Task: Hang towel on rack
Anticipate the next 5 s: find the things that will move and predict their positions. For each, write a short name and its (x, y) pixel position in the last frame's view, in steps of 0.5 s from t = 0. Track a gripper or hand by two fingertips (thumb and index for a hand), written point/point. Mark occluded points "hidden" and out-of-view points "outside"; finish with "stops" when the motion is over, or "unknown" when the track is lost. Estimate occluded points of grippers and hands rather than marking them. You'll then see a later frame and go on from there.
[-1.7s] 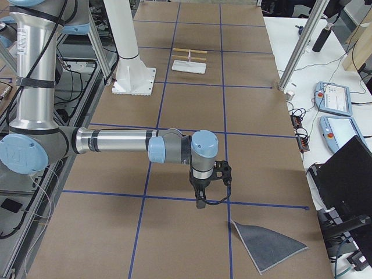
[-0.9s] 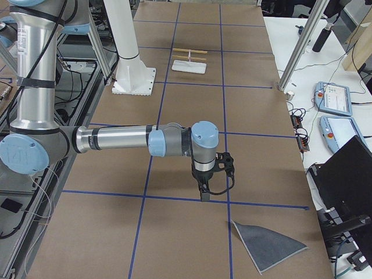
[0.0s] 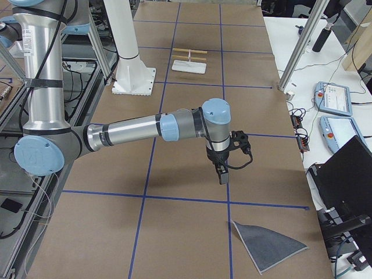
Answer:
grey towel: (267, 245) (267, 245) (267, 245) (267, 245) (267, 245) (267, 245) (269, 246) (267, 229) (260, 190) (250, 152) (237, 113)
robot's left gripper: outside outside outside outside outside outside outside outside outside outside outside/(227, 1)
robot's right gripper: (216, 165)/(223, 183) (224, 188)/(232, 208) (232, 212)/(240, 232) (232, 210)/(239, 228) (232, 217)/(239, 232) (232, 222)/(236, 231) (233, 224)/(236, 229) (246, 216)/(246, 216) (259, 178)/(259, 178) (254, 122)/(254, 122) (240, 90)/(240, 90)

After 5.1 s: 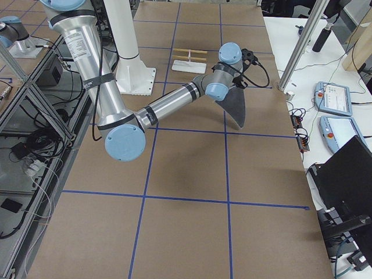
grey towel: (234, 105) (224, 91) (214, 77) (209, 68) (211, 62) (215, 61) (220, 61) (220, 60) (220, 59) stops
robot's left gripper: outside/(228, 3) (233, 14)/(234, 15) (231, 29)/(236, 29) (226, 38)/(233, 38) (218, 44)/(227, 43) (213, 47)/(223, 46) (212, 45)/(223, 43) (215, 44)/(227, 41) stops
robot's right gripper: (238, 85)/(238, 85) (225, 66)/(225, 66) (214, 56)/(214, 56) (209, 47)/(209, 47) (211, 43)/(212, 43) (215, 39)/(215, 39) (220, 40)/(220, 40) (221, 38)/(221, 38) stops

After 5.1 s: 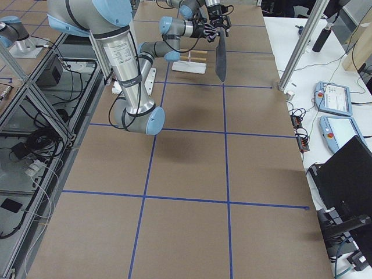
grey towel: (221, 57) (221, 56) (222, 54) (226, 49) (227, 44) (224, 39) (220, 35) (206, 43) (197, 49) (199, 53) (200, 55)
robot's left gripper: (214, 42)/(227, 38) (213, 43)/(226, 39) (219, 43)/(223, 41) (225, 39)/(225, 38) (234, 32)/(235, 32) (237, 27)/(237, 27) (222, 28)/(223, 28) (203, 41)/(203, 41) (198, 42)/(198, 42) (199, 43)/(199, 43) (202, 45)/(201, 46)
robot's right gripper: (221, 34)/(221, 35) (222, 31)/(222, 31) (221, 32)/(221, 32) (218, 32)/(218, 33) (210, 26)/(213, 39) (210, 39)/(214, 52) (227, 63)/(230, 75) (239, 78)/(243, 90) (243, 88)/(249, 99) (243, 99)/(252, 109) (244, 105)/(254, 116)

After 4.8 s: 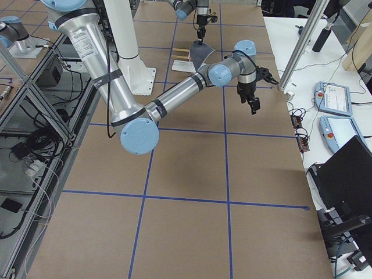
robot's left gripper: (201, 45)/(201, 45) (208, 41)/(206, 43) (222, 27)/(219, 31) (228, 1)/(224, 7) outside outside stops
robot's right gripper: (244, 103)/(254, 114) (245, 108)/(254, 120) (245, 128)/(252, 142) (230, 159)/(236, 177) (216, 179)/(219, 198) (211, 180)/(214, 200) (212, 178)/(215, 197) stops

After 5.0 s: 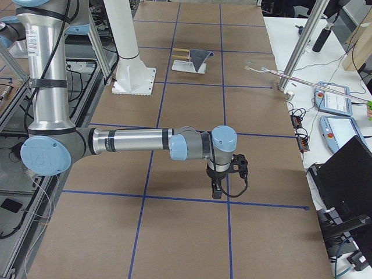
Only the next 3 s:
grey towel: (199, 58) (199, 58) (196, 82) (186, 165) (186, 212) (194, 236) (196, 238)
reacher tool with green handle: (317, 87) (293, 80) (278, 88) (285, 130) (278, 154) (263, 165) (266, 155)
human hand: (370, 106)/(367, 110) (345, 94)/(342, 98) (330, 91)/(326, 93) (339, 111)/(332, 107) (338, 123)/(330, 118) (332, 131)/(322, 126) (334, 121)/(325, 118)

